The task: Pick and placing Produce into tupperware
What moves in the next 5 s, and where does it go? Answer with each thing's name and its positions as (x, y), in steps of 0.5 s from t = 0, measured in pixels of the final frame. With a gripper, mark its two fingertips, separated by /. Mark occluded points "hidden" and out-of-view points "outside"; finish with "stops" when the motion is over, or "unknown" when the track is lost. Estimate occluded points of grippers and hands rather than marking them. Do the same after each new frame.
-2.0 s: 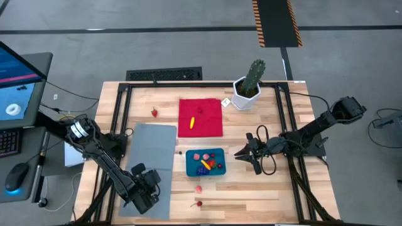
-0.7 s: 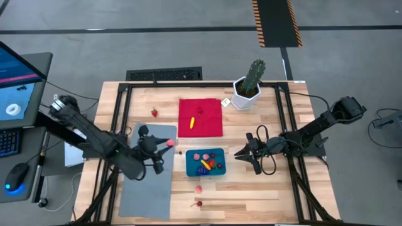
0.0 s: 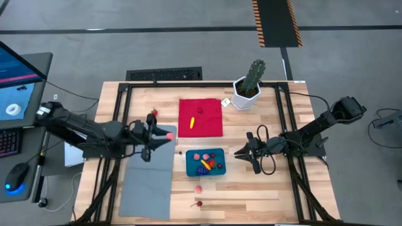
pink toy peach: (170, 136) (165, 116) (169, 126) (160, 134) (159, 133) (170, 135) (185, 142) (197, 151) (198, 163) stops
robot's left gripper: (172, 133)/(171, 139) (165, 116)/(166, 116) (170, 125)/(171, 128) (161, 132)/(160, 137) (160, 128)/(161, 133) (168, 133)/(168, 137) (189, 142)/(190, 146) (197, 148)/(198, 153) (201, 149)/(201, 160) (188, 148)/(189, 160) (171, 135)/(171, 148)
robot's right gripper: (235, 157)/(234, 154) (235, 157)/(234, 154) (235, 157)/(234, 154) (235, 157)/(235, 154) (234, 155)/(234, 152) (233, 150)/(233, 146) (233, 150)/(233, 147) (234, 152)/(234, 149) (233, 154)/(232, 150) (223, 170)/(222, 164) (204, 191)/(202, 179)

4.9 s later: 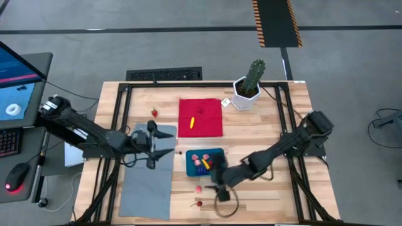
robot's right gripper: (205, 187)/(204, 174) (203, 198)/(201, 186) (204, 211)/(201, 199) (200, 208)/(198, 196) (200, 212)/(197, 201) (200, 207)/(198, 197) (201, 207)/(199, 198) (200, 213)/(198, 204) (200, 208)/(200, 205) (201, 207)/(201, 205) (199, 190)/(198, 188)

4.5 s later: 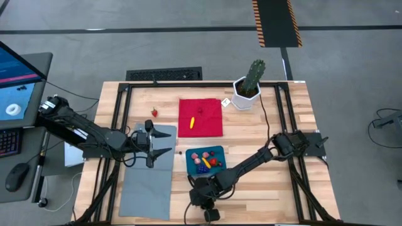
robot's left gripper: (171, 136)/(172, 148) (171, 136)/(172, 148) (171, 136)/(172, 148) (171, 136)/(172, 148) (171, 139)/(171, 152) (166, 140)/(165, 153) (164, 131)/(166, 144) (163, 126)/(167, 138) stops
robot's right gripper: (201, 207)/(201, 205) (199, 190)/(198, 188) (206, 163)/(205, 161) (225, 147)/(225, 146) (240, 145)/(240, 143) (259, 137)/(259, 135) (258, 126)/(258, 125) (256, 125)/(256, 124) (249, 131)/(250, 129) (236, 146)/(236, 144) (217, 153)/(217, 151)

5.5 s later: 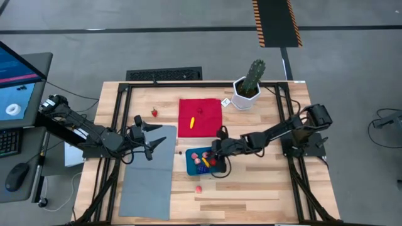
robot's left gripper: (163, 126)/(166, 137) (163, 126)/(166, 137) (163, 127)/(167, 138) (167, 130)/(170, 141) (167, 131)/(170, 141) (167, 130)/(171, 141) (169, 136)/(172, 145) (168, 139)/(172, 147) (171, 142)/(174, 151) (176, 145)/(179, 154) (178, 146)/(181, 155)
robot's right gripper: (207, 156)/(207, 152) (213, 152)/(213, 144) (232, 147)/(231, 139) (249, 150)/(247, 142) (251, 140)/(250, 133) (248, 139)/(247, 133) (244, 135)/(243, 130) (243, 130)/(243, 125) (242, 137)/(240, 132) stops

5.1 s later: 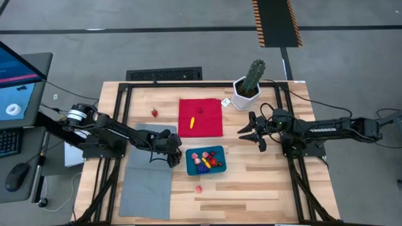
small dark blueberry: (180, 153) (180, 153) hidden hidden hidden hidden hidden hidden hidden hidden (169, 159)
robot's left gripper: (179, 146)/(182, 155) (179, 146)/(182, 154) (180, 148)/(181, 152) (180, 152)/(180, 153) (179, 144)/(179, 146) (166, 136)/(166, 137) (157, 132)/(157, 133) (157, 125)/(157, 126) (158, 130)/(157, 131) (160, 133)/(160, 134) (169, 141)/(169, 143)

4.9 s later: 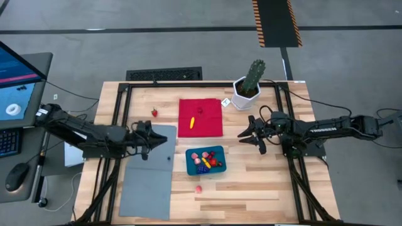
robot's left gripper: (168, 138)/(167, 140) (167, 148)/(169, 153) (165, 154)/(168, 160) (169, 159)/(171, 163) (167, 157)/(168, 161) (163, 154)/(166, 157) stops

